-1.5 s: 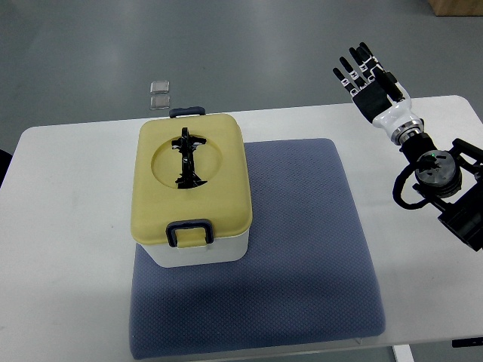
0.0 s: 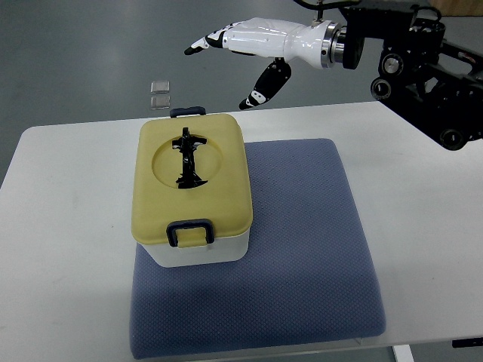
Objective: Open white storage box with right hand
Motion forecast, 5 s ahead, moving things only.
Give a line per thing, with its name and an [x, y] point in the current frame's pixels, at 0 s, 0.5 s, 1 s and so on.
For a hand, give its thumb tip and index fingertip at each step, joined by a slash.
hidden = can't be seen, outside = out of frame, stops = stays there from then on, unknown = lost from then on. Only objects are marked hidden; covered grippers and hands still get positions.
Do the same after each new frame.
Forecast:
yellow lid with black handle: [191, 176] [191, 176] [191, 176] [189, 176] [181, 175] [174, 164] [208, 120] [285, 102] [322, 142] [327, 184] [316, 194]
white and black robot hand: [241, 106]/[186, 52] [225, 126]/[170, 72] [209, 145]/[154, 92] [194, 160]/[142, 113] [180, 157]/[143, 132] [179, 141]/[151, 129] [223, 90]/[198, 76] [300, 73]/[277, 59] [342, 118]/[320, 107] [342, 163]/[322, 155] [332, 173]/[308, 162]

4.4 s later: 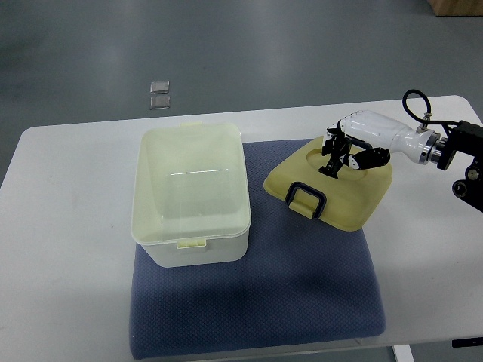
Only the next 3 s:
yellow lid with black handle: [329, 182] [316, 192] [316, 205] [315, 218] [315, 225] stops
white storage box: [192, 197] [192, 197] [186, 198] [181, 199] stops
white and black robot hand: [345, 161]/[325, 153] [332, 171]/[309, 163] [332, 183]/[300, 159] [333, 194]/[290, 154] [334, 163]/[304, 105] [366, 94]/[336, 54] [386, 52]/[355, 24]

